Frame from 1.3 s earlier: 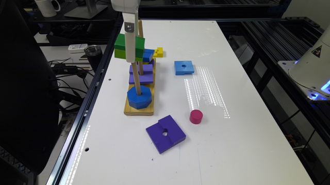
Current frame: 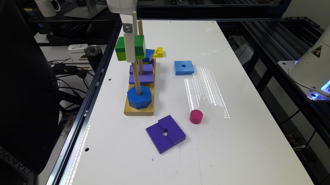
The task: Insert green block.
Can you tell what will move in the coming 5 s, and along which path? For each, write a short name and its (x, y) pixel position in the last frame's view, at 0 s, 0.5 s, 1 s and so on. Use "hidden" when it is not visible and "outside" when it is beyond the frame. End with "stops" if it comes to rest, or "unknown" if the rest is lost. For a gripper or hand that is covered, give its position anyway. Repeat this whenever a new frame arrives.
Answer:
green block: (130, 48) (128, 47) (123, 46) (123, 47) (123, 48) (126, 49) (130, 51) (131, 55) (132, 63) (136, 80) (138, 90)
gripper: (134, 45) (131, 42) (127, 43) (127, 44) (128, 45) (131, 45) (135, 48) (135, 52) (135, 57) stops

